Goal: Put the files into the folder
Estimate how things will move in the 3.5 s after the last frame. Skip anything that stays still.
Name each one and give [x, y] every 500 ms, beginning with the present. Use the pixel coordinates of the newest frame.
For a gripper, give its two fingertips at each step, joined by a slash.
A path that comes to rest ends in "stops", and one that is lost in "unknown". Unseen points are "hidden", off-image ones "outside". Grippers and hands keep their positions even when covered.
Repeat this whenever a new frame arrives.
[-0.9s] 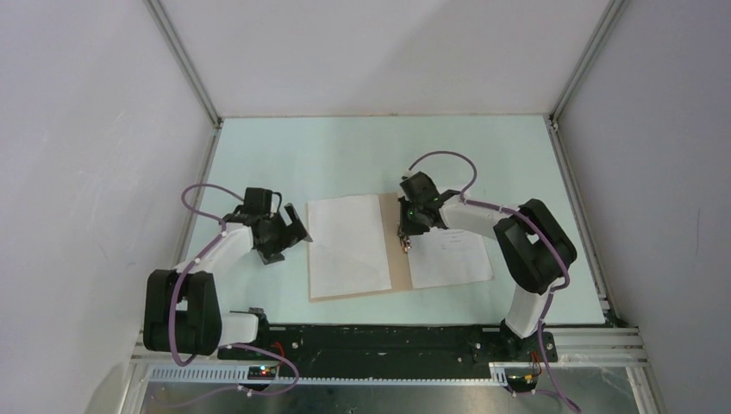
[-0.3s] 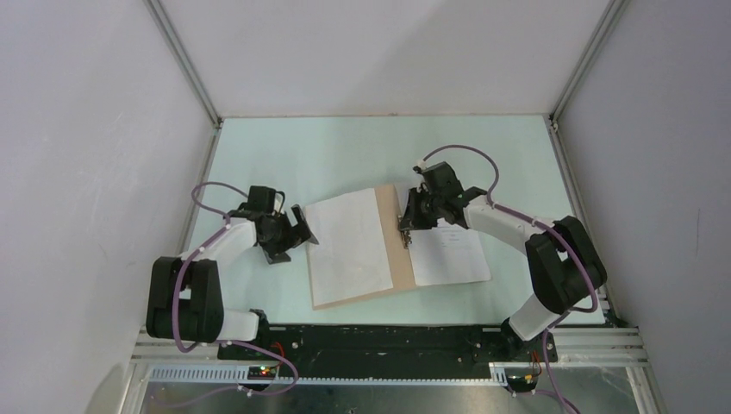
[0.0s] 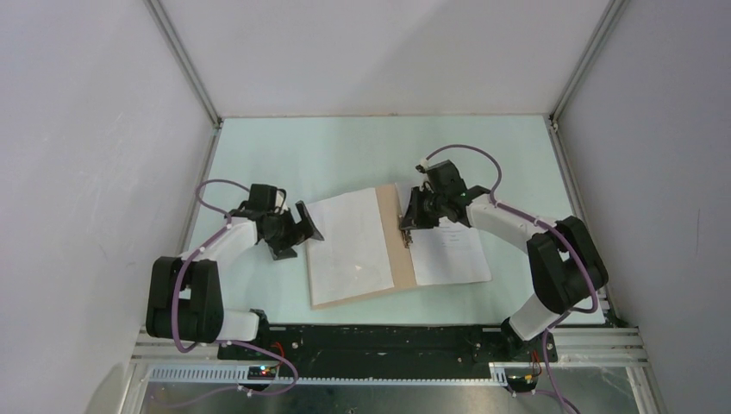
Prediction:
robot's left gripper: [297, 254]/[322, 238] [306, 247]/[328, 232] [313, 231]/[333, 218] [327, 216]/[350, 208] [356, 205]/[385, 201] [400, 215]/[431, 214] [399, 236]/[426, 232] [357, 188]/[389, 186]
robot's right gripper: [402, 226]/[402, 226] [404, 221]/[405, 221] [404, 225]/[404, 225] [360, 247]/[363, 248] [375, 206]/[393, 212] [446, 215]/[466, 225] [449, 224]/[471, 234] [430, 213]/[457, 222]

